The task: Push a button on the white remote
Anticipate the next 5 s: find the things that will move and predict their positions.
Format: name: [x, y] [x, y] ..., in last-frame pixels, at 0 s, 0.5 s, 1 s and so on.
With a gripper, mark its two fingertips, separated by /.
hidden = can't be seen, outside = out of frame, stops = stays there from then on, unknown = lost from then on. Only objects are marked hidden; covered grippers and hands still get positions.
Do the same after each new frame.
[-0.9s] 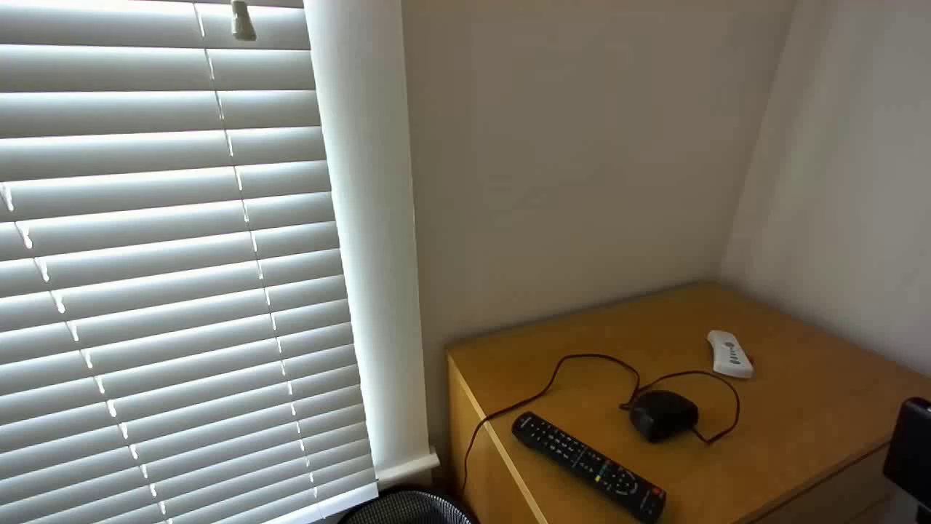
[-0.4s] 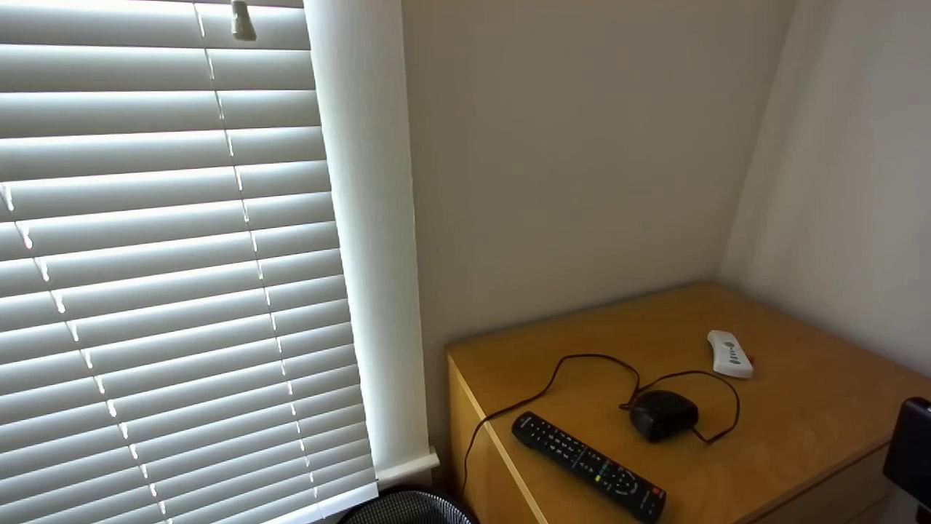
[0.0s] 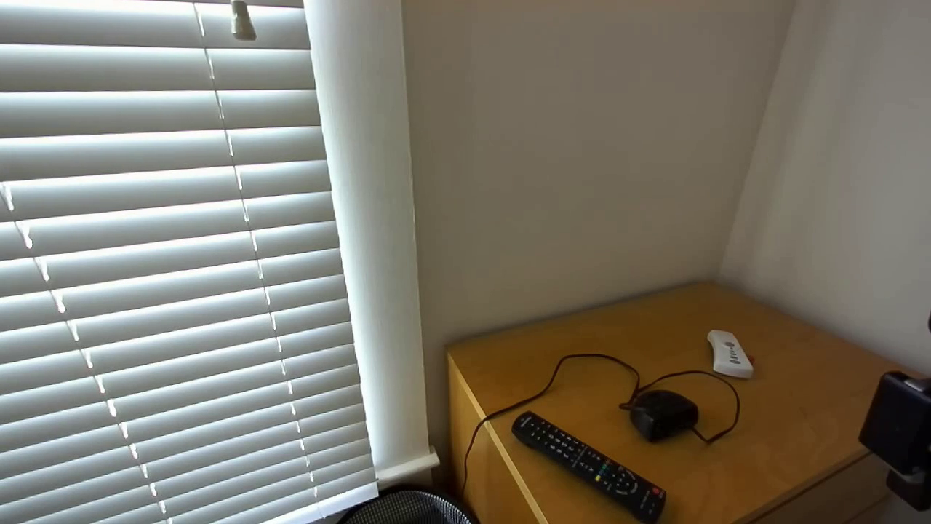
gripper: outside/[913, 496] outside/[837, 386] [873, 339]/[794, 336] [831, 311]/[766, 310] [814, 306]/[752, 306] [814, 306]/[752, 306] [783, 308]/[742, 307] [756, 316]/[749, 316] [745, 325]/[744, 325] [742, 331]/[741, 331] [739, 333]/[738, 333]

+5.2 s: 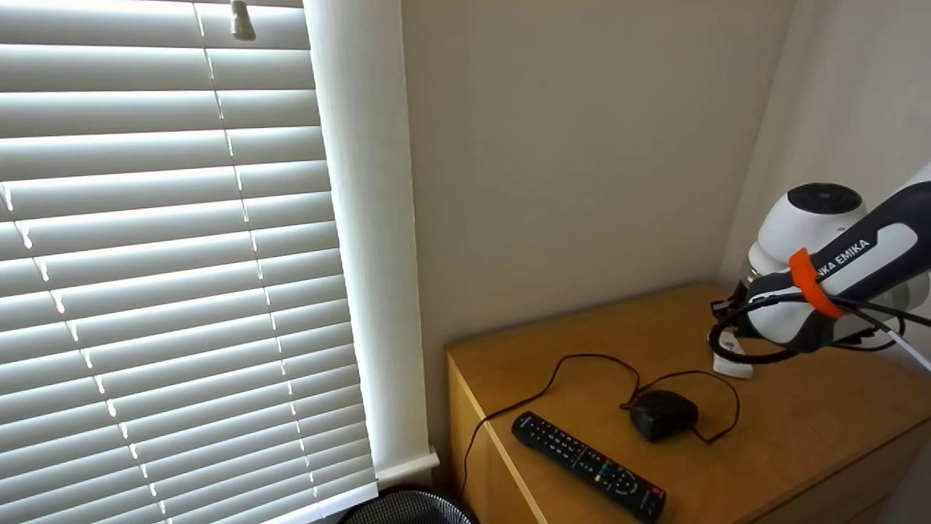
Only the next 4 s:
gripper: [737, 334]/[736, 334] [734, 337]/[734, 336] [733, 339]/[733, 339] [732, 338]/[731, 338] [731, 340]/[730, 340] [731, 340]/[730, 340] [744, 319]/[743, 319] [758, 306]/[757, 306] [790, 311]/[756, 312]

